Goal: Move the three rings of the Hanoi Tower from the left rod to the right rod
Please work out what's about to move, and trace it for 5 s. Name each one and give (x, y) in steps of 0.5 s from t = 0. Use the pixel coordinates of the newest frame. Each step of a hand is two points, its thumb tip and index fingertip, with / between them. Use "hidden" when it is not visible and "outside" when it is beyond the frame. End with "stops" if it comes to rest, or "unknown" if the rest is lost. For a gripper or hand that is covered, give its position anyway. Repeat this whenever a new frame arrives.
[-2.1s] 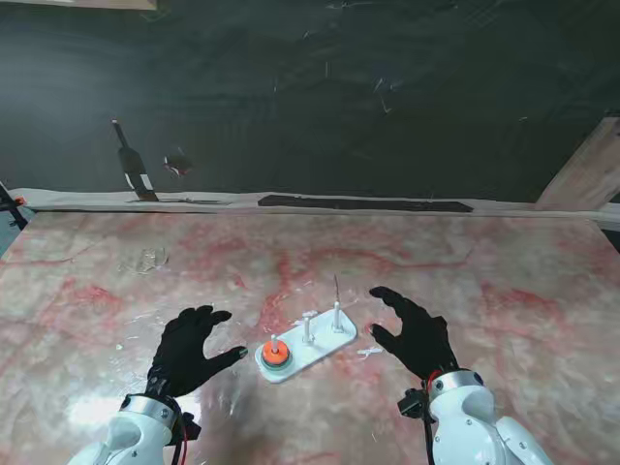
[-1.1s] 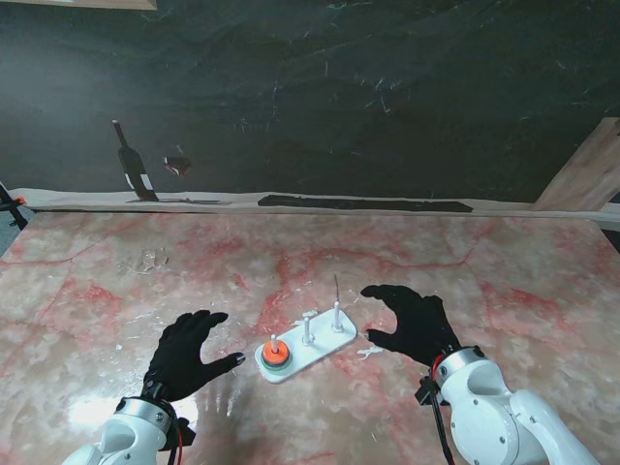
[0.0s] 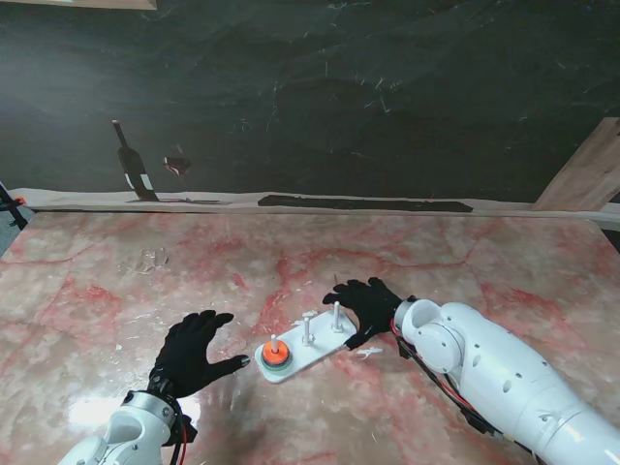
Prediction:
white three-rod Hanoi base: (306, 345) (306, 345) (304, 347) (309, 355) (315, 364) (316, 371) stops
orange ring: (275, 353) (275, 353) (275, 353) (277, 357) (280, 362) (280, 365) stops
dark blue ring: (276, 356) (276, 356) (275, 356) (277, 359) (280, 365) (280, 368) stops
green ring: (276, 357) (276, 357) (275, 358) (278, 361) (281, 367) (281, 371) stops
left black-gloved robot hand: (248, 360)/(232, 316) (246, 362)/(230, 317) (245, 362)/(229, 318) (247, 363)/(233, 318) (253, 361)/(240, 316) (255, 362)/(241, 316) (255, 364)/(242, 318) stops
right black-gloved robot hand: (346, 346)/(324, 300) (338, 350)/(315, 306) (336, 354)/(315, 311) (341, 366)/(325, 321) (346, 382)/(334, 333) (346, 392)/(337, 342) (345, 397)/(339, 346) (347, 397)/(341, 346) (352, 396)/(343, 345) (360, 389)/(354, 337) (371, 381)/(368, 325)

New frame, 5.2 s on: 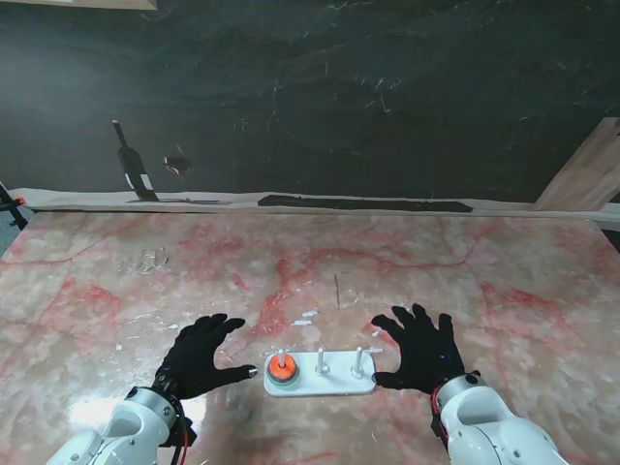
left black-gloved robot hand: (256, 371)/(244, 322) (272, 386)/(262, 323) (284, 398)/(281, 330) (285, 403)/(288, 339) (282, 399)/(287, 344) (281, 394)/(287, 345) (282, 391)/(288, 346) (283, 388)/(286, 348) stops
right black-gloved robot hand: (375, 378)/(373, 321) (371, 359)/(381, 306) (369, 352)/(381, 305) (367, 347)/(378, 305) (366, 346)/(376, 306) stops

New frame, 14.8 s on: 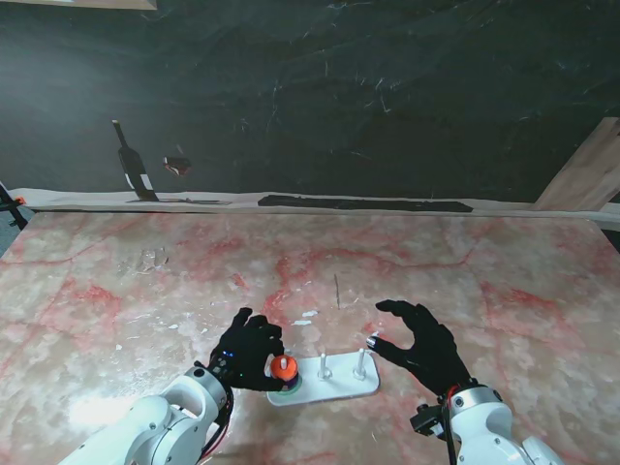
orange ring: (284, 367) (283, 364) (293, 359) (313, 352) (335, 346) (357, 343) (361, 344) (362, 348) (362, 351) (361, 355) (357, 369)
left black-gloved robot hand: (286, 386)/(282, 352) (285, 384)/(281, 349) (294, 379)/(291, 343) (312, 373)/(311, 336) (333, 367)/(333, 330) (356, 363)/(356, 327) (360, 364)/(360, 329) (360, 367)/(361, 332) (360, 370)/(362, 335) (358, 371)/(362, 335) (358, 370)/(363, 321)
right black-gloved robot hand: (368, 341)/(377, 306) (369, 341)/(377, 306) (374, 341)/(383, 307) (384, 342)/(394, 309) (394, 344)/(406, 311) (403, 345)/(416, 314) stops

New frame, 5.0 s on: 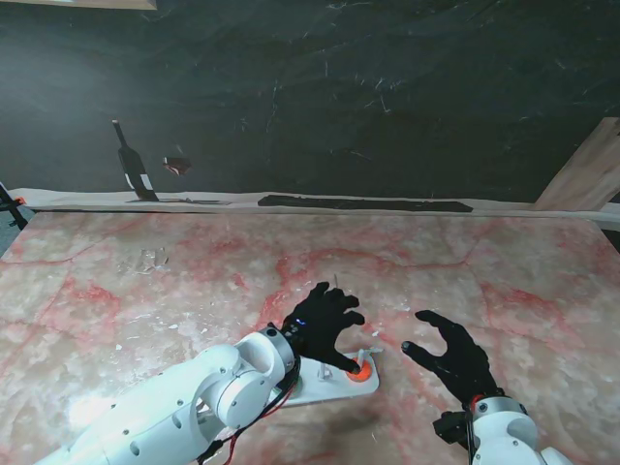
dark blue ring: (285, 377) (285, 377) (285, 377) (285, 375) (284, 370) (284, 370) (283, 369) (285, 363) (287, 356) (298, 351) (318, 349)
left black-gloved robot hand: (358, 370)/(363, 321) (307, 385)/(307, 330) (290, 402)/(292, 349) (288, 396)/(289, 352) (286, 390)/(287, 352) (287, 390)/(286, 352) (288, 389)/(284, 351) (289, 384)/(284, 346) (292, 377)/(286, 339) (302, 372)/(298, 333) (321, 370)/(318, 331)

